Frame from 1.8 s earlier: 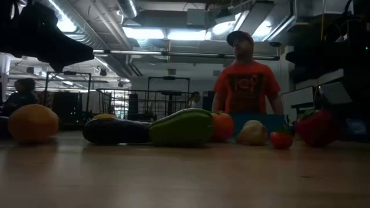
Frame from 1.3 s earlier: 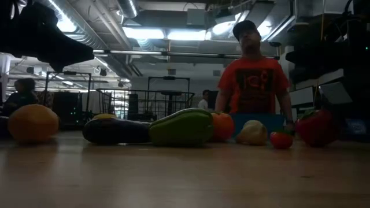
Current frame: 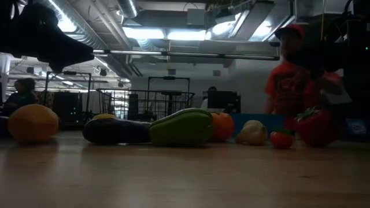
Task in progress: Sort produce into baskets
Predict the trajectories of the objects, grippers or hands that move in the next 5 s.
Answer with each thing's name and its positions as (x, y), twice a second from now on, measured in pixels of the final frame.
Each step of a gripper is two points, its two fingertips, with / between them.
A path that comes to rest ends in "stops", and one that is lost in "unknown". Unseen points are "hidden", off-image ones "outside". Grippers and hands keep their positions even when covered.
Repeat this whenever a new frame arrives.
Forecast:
yellow lemon: (105, 124) (105, 124) (105, 124) (105, 124) (105, 124) (105, 124) (105, 124) (111, 119) (125, 107) (207, 27) (235, 55)
robot's left gripper: (94, 57)/(93, 51) (94, 60)/(93, 49) (96, 54)/(95, 41) (111, 44)/(111, 35) (126, 60)/(122, 57) (122, 97)/(117, 98) (111, 117)/(103, 120) (105, 129)/(97, 134) (129, 108)/(122, 110) (208, 34)/(213, 28) (234, 59)/(242, 58)

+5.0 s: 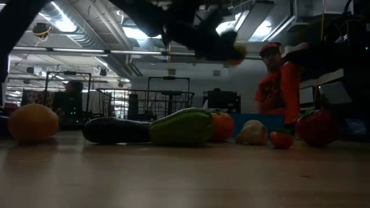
large red tomato: (317, 128) (317, 128) (317, 128) (317, 128) (317, 128) (317, 128) (317, 128) (317, 128) (321, 128) (325, 129) (328, 129)
robot's left gripper: (234, 59)/(242, 58) (228, 88)/(235, 90) (225, 88)/(235, 90) (227, 80)/(239, 81) (219, 64)/(230, 62) (204, 55)/(213, 51) (201, 58)/(209, 54) stops
robot's right gripper: (289, 58)/(288, 60) (289, 58)/(288, 60) (289, 58)/(288, 60) (291, 48)/(289, 54) (306, 19)/(290, 40) (302, 21)/(288, 42) (297, 60)/(287, 77) (301, 91)/(292, 104) (315, 104)/(305, 115) (318, 104)/(307, 114) (327, 96)/(315, 105)

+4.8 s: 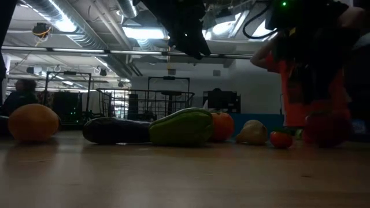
large red tomato: (327, 129) (329, 129) (330, 129) (332, 129) (340, 130) (337, 129) (323, 125) (283, 109) (252, 94) hidden hidden
robot's left gripper: (201, 58)/(209, 55) (198, 61)/(205, 58) (198, 61)/(205, 58) (198, 62)/(205, 58) (197, 62)/(205, 58) (198, 62)/(205, 58) (199, 60)/(206, 57) (195, 54)/(202, 51) (191, 44)/(197, 40) (189, 46)/(195, 41) (192, 41)/(198, 36)
robot's right gripper: (321, 93)/(310, 103) (331, 99)/(319, 107) (333, 99)/(321, 108) (335, 108)/(323, 115) (362, 123)/(339, 128) (353, 125)/(332, 130) (342, 123)/(324, 127) (292, 106)/(285, 110) (250, 92)/(251, 92) (249, 117)/(253, 115) (251, 124)/(256, 121)

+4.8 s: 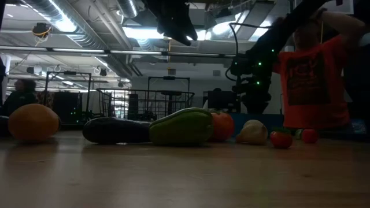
dark purple eggplant: (121, 131) (121, 131) (121, 131) (121, 131) (122, 131) (123, 130) (133, 103) (144, 77) (150, 74) (150, 90) (147, 102)
robot's left gripper: (190, 44)/(197, 39) (195, 37)/(200, 30) (162, 53)/(167, 43) (141, 86)/(143, 84) (133, 113)/(133, 117) (132, 135)/(127, 143) (128, 135)/(123, 139) (145, 84)/(143, 84) (153, 75)/(157, 76) (150, 92)/(155, 92) (150, 107)/(154, 108)
robot's right gripper: (251, 124)/(256, 121) (251, 124)/(256, 121) (252, 124)/(257, 121) (252, 125)/(260, 121) (253, 102)/(260, 100) (252, 64)/(256, 73) (258, 50)/(254, 64) (262, 39)/(255, 58) (253, 46)/(248, 64) (247, 67)/(244, 82) (247, 77)/(245, 90)

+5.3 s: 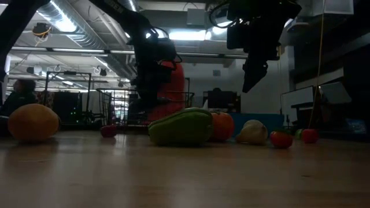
dark purple eggplant: (147, 105) (148, 120) (150, 125) stops
white garlic bulb: (252, 133) (252, 133) (252, 133) (252, 133) (245, 127) (232, 99) (196, 65) (185, 79) (182, 86) hidden hidden
robot's left gripper: (149, 107)/(153, 108) (145, 107)/(151, 109) (145, 107)/(151, 109) (145, 107)/(151, 109) (148, 102)/(154, 103) (149, 77)/(156, 76) (137, 61)/(145, 57) (142, 52)/(148, 44) (138, 46)/(142, 36) (97, 51)/(100, 44) (62, 76)/(46, 76)
robot's right gripper: (246, 76)/(246, 90) (251, 77)/(250, 93) (255, 104)/(251, 106) (254, 137)/(250, 132) (251, 135)/(249, 133) (244, 102)/(241, 102) (199, 68)/(199, 67) (183, 79)/(187, 80) (178, 88)/(184, 88) (177, 88)/(185, 88) (178, 89)/(187, 89)

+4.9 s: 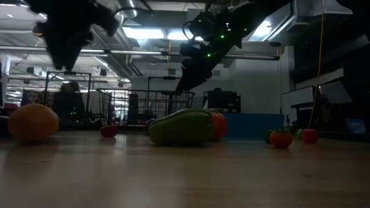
purple onion: (2, 127) (2, 127) (2, 127) (2, 127) (4, 127) (5, 127) (58, 108) (111, 89) (152, 79) (146, 102) (143, 119)
robot's left gripper: (68, 71)/(57, 71) (53, 93)/(27, 95) (51, 109)/(22, 113) (49, 120)/(18, 125) (45, 121)/(19, 127) (45, 119)/(21, 124) (75, 103)/(60, 106) (144, 68)/(144, 69) (149, 77)/(153, 79) (140, 87)/(146, 89) (138, 87)/(147, 89)
robot's right gripper: (178, 89)/(186, 89) (178, 90)/(187, 90) (179, 90)/(187, 90) (179, 90)/(187, 90) (180, 86)/(188, 86) (197, 61)/(203, 64) (225, 60)/(228, 64) (226, 60)/(229, 64) (226, 60)/(229, 64) (226, 57)/(228, 64) (226, 43)/(224, 58)

